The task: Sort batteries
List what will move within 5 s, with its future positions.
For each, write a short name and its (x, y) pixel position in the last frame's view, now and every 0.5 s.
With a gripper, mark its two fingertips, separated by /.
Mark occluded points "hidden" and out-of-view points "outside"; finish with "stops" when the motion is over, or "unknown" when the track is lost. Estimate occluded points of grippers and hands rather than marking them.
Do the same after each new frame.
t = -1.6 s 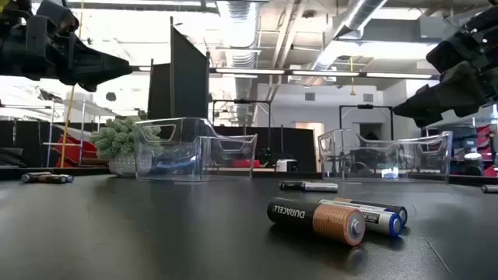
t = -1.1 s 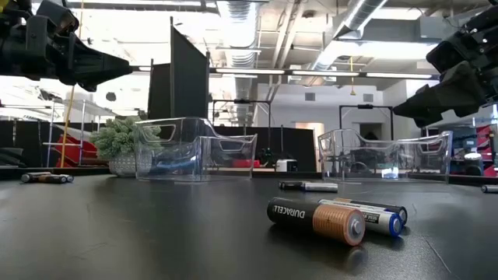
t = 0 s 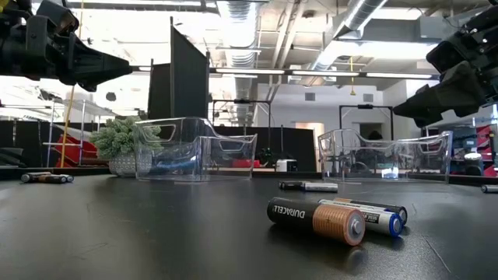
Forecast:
left gripper: (132, 71)/(129, 64) (132, 71)/(129, 63) (132, 72)/(129, 63) (132, 80)/(135, 68) (148, 67)/(152, 58) (184, 96)/(189, 92) (193, 121)/(199, 116) (187, 134)/(195, 127) (180, 139)/(190, 132) (178, 140)/(190, 133) (172, 152)/(183, 145)

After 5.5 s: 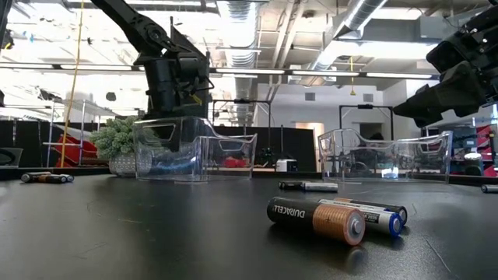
clear plastic bin: (194, 151) (193, 146) (221, 133) (238, 141) (240, 149) (232, 150) stops
left gripper: (173, 152)/(177, 149) (175, 147)/(179, 145) (194, 133)/(197, 132) (202, 142)/(205, 141) (205, 148)/(209, 147) (199, 149)/(202, 148) (200, 149)/(203, 148) (196, 149)/(208, 147) (199, 126)/(210, 124) (203, 97)/(211, 95) (209, 71)/(216, 67)

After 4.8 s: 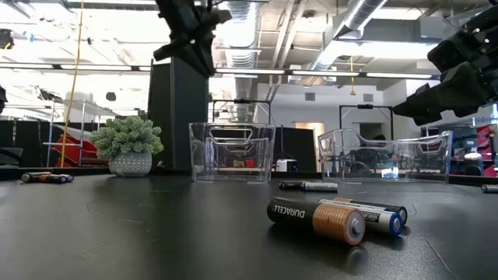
left gripper: (208, 78)/(214, 74) (212, 61)/(219, 57) (216, 52)/(223, 47) (236, 54)/(241, 49) (203, 62)/(208, 56) (171, 69)/(174, 63) (147, 71)/(149, 66) (136, 67)/(138, 61) (130, 79)/(131, 72) (125, 91)/(126, 86) (122, 96)/(124, 91)
right gripper: (392, 108)/(394, 112) (392, 108)/(394, 112) (405, 100)/(393, 111) (387, 58)/(379, 70) (371, 69)/(369, 80) (356, 80)/(359, 90) (362, 94)/(368, 101) (401, 110)/(406, 114) (397, 123)/(404, 127) (376, 135)/(391, 140) (378, 140)/(392, 143)

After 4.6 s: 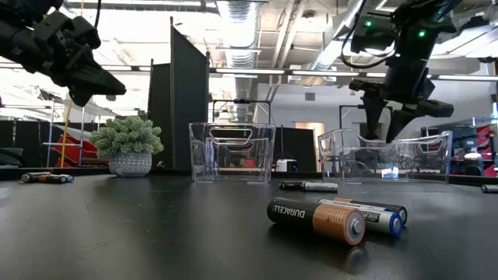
clear plastic bin: (385, 157) (374, 155) (362, 152) (353, 150) (349, 152) (346, 153) (332, 155) (321, 154) stops
right gripper: (371, 138)/(388, 142) (380, 140)/(392, 143) (390, 143)/(397, 145) (394, 145)/(398, 145) (382, 144)/(386, 145) (370, 143)/(373, 144) (356, 152)/(359, 152) (344, 152)/(347, 153) (345, 152)/(348, 153) (342, 151)/(350, 152) (345, 140)/(353, 142)

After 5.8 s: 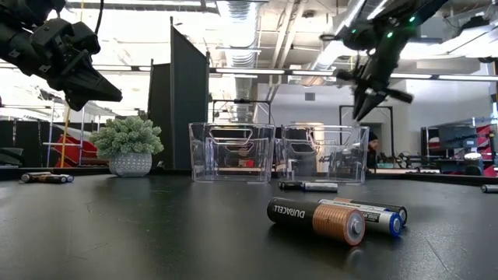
right gripper: (353, 119)/(358, 121) (384, 104)/(389, 106) (400, 114)/(407, 116) (415, 126)/(425, 129) (426, 143)/(437, 145) (443, 156)/(450, 156) (472, 163)/(479, 162) (496, 182)/(496, 184) (487, 184)/(495, 186) (486, 187)/(496, 189) (490, 189)/(496, 191)

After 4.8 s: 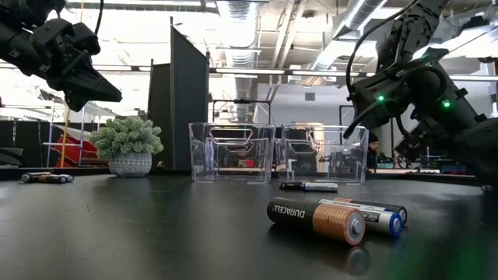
silver battery: (492, 189) (480, 185) (459, 177) (415, 133) (339, 87) (315, 113) (312, 153) (316, 174) stops
right gripper: (489, 188)/(496, 191) (476, 185)/(482, 187) (451, 179)/(456, 181) (410, 133)/(414, 135) (335, 83)/(340, 86) (312, 111)/(316, 114) (309, 153)/(312, 154) (312, 173)/(315, 174) (321, 161)/(326, 163) (344, 129)/(350, 131) (367, 98)/(374, 100)

